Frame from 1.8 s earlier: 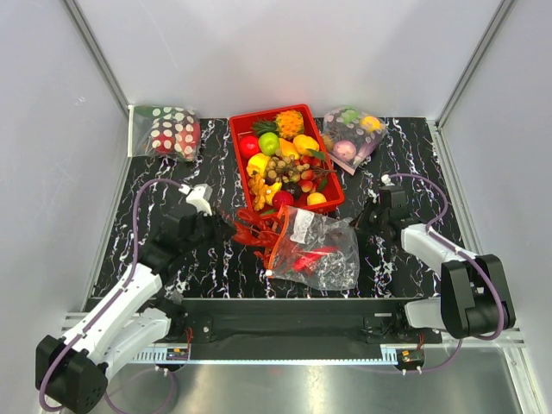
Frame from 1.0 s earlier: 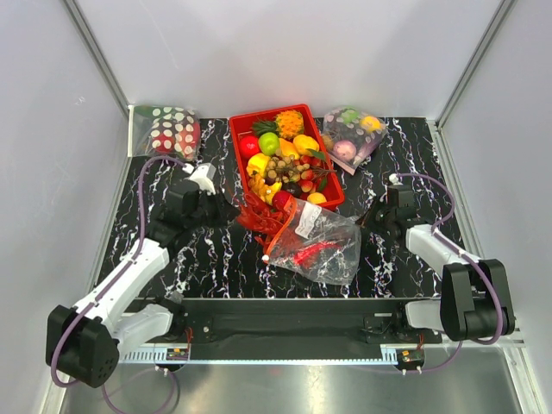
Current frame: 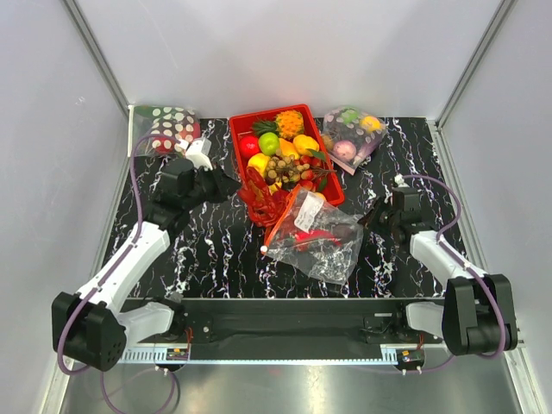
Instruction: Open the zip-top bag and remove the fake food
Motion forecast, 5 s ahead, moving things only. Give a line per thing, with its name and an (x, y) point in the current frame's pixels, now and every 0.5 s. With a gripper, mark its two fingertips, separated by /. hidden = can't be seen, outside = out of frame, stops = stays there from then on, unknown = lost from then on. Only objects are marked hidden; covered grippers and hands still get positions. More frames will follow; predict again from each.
red toy lobster: (269, 208) (269, 207) (267, 205) (259, 193) (253, 178) (257, 165) (268, 156) (279, 168) (261, 167) (257, 166) (256, 166)
red chili pepper: (317, 236) (323, 244) (329, 251) (329, 252) stops
robot's left gripper: (238, 184)/(240, 184) (238, 187)/(240, 186) (236, 183)/(238, 183) (228, 166)/(230, 166) (216, 147)/(219, 147) (220, 121)/(223, 121) (239, 128)/(242, 128) (236, 142)/(263, 141) (207, 160)/(236, 156) (205, 212)/(228, 211) (212, 236)/(228, 231)
robot's right gripper: (360, 222)/(361, 222) (357, 222)/(363, 225) (357, 235)/(357, 235) stops

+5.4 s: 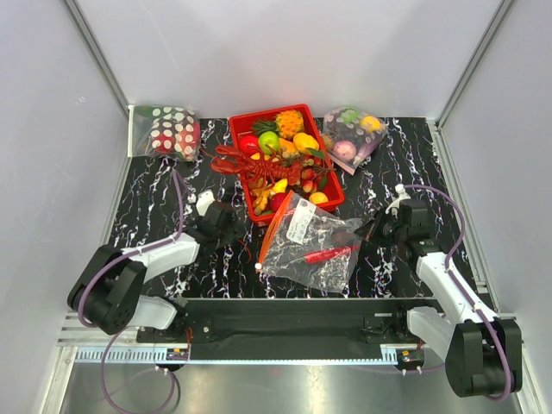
clear zip-top bag with orange zipper: (310, 244) (308, 247) (308, 251) (307, 253) (306, 256) stops
red chili pepper: (329, 254) (328, 256) (327, 259) (325, 264) (321, 272) (320, 278) stops
dark purple round fruit: (341, 238) (336, 240) (333, 242) (329, 246) (320, 255) (317, 258) stops
thin red lobster antenna: (238, 241) (238, 241) (238, 241) (238, 241) (235, 244) (223, 251) (220, 249) (228, 230) hidden hidden hidden
robot's left gripper: (222, 237)/(237, 230) (222, 235)/(236, 227) (217, 234)/(231, 226) (214, 235)/(228, 228) (218, 234)/(228, 231) (224, 235)/(224, 235) (224, 226)/(224, 226) (264, 168)/(264, 168) (280, 171)/(280, 171) (268, 166)/(295, 170) (256, 157)/(285, 162)
robot's right gripper: (356, 231)/(356, 231) (353, 232)/(353, 232) (352, 232)/(352, 232) (348, 231)/(348, 231) (344, 233)/(344, 233) (344, 233)/(344, 233) (344, 234)/(344, 234) (346, 232)/(346, 232) stops

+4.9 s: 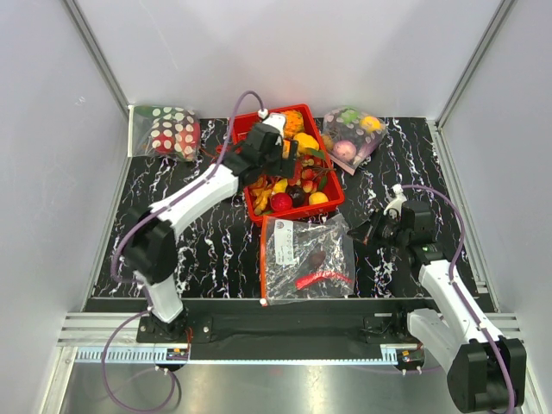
clear zip-top bag with orange zipper: (307, 260) (307, 260) (307, 260) (308, 261) (309, 261) (313, 262) (319, 264) (322, 265) (323, 266) (328, 270) (330, 273)
red chili pepper: (323, 278) (323, 278) (323, 278) (323, 278) (323, 277) (326, 276) (331, 275) stops
robot's left gripper: (263, 161)/(291, 167) (236, 189)/(265, 194) (241, 246)/(266, 253) (226, 254)/(249, 258) (245, 253)/(264, 258) (267, 258)/(284, 267) (272, 261)/(287, 270) (279, 262)/(294, 271) (281, 260)/(297, 269) (303, 259)/(322, 274) (307, 261)/(326, 276)
robot's right gripper: (348, 233)/(348, 233) (350, 228)/(363, 231) (341, 239)/(359, 245) (338, 244)/(349, 248) (339, 242)/(348, 246) (338, 242)/(347, 246) (338, 242)/(347, 246) (342, 245)/(342, 245) (343, 248)/(343, 248) (337, 255)/(337, 255) (332, 258)/(332, 258)

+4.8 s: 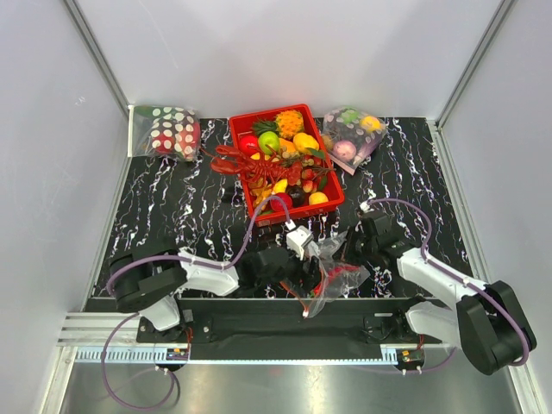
dark purple round fruit: (324, 264) (323, 266) (320, 267) (305, 269) (291, 269) (279, 248) (281, 198) (269, 200) (261, 206) stops
robot's left gripper: (308, 259)/(326, 275) (310, 257)/(330, 272) (309, 258)/(323, 269) (295, 264)/(306, 273) (285, 262)/(295, 272) (268, 239)/(280, 248) (276, 188)/(290, 193) (256, 196)/(270, 199) (249, 198)/(273, 204) (245, 193)/(270, 198) (266, 252)/(280, 263)
robot's right gripper: (333, 258)/(333, 258) (332, 260)/(332, 260) (332, 259)/(332, 259) (339, 257)/(339, 257) stops

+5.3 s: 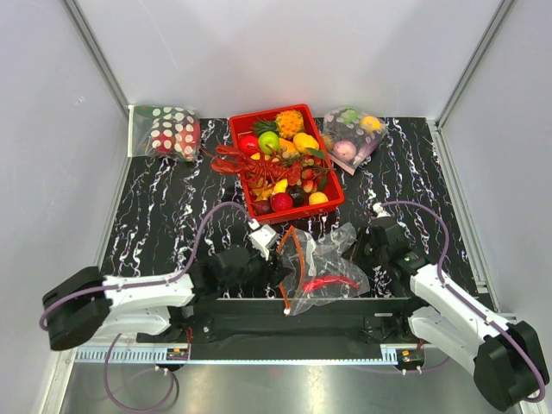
clear zip-top bag with orange zipper: (323, 269) (326, 272) (329, 275) (333, 277) (333, 276) (330, 270) (341, 257) (347, 245) stops
red chili pepper: (330, 281) (334, 283) (337, 284) (342, 282) (344, 280) (326, 279) (308, 274) (280, 252) (262, 204) (290, 156) (319, 179)
robot's left gripper: (279, 257)/(292, 269) (295, 270)/(306, 283) (304, 281)/(314, 297) (318, 286)/(329, 305) (323, 287)/(327, 294) (302, 289)/(307, 296) (285, 285)/(290, 291) (255, 270)/(262, 275) (237, 223)/(245, 226) (276, 173)/(284, 176) (298, 194)/(305, 197)
robot's right gripper: (343, 255)/(343, 255) (345, 257)/(345, 257) (345, 258)/(345, 258) (345, 258)/(345, 258) (345, 257)/(345, 257) (348, 254)/(348, 254) (361, 242)/(361, 242) (372, 226)/(372, 226) (365, 221)/(383, 230) (364, 216)/(386, 227) (362, 216)/(384, 227)

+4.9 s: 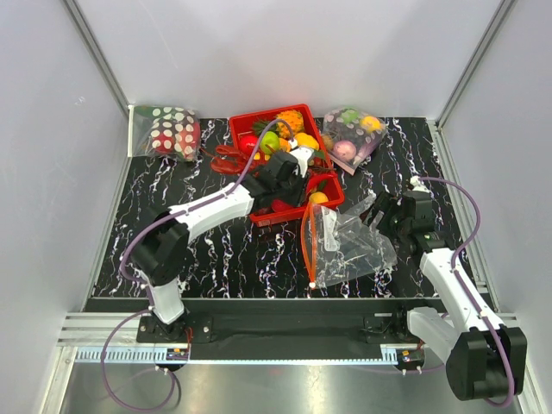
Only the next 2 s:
red chili pepper: (318, 180) (318, 174) (312, 174) (306, 182) (305, 184)
robot's left gripper: (298, 194)/(304, 197) (300, 188)/(307, 190) (292, 192)/(298, 194) (281, 190)/(305, 197) (274, 170)/(302, 179)

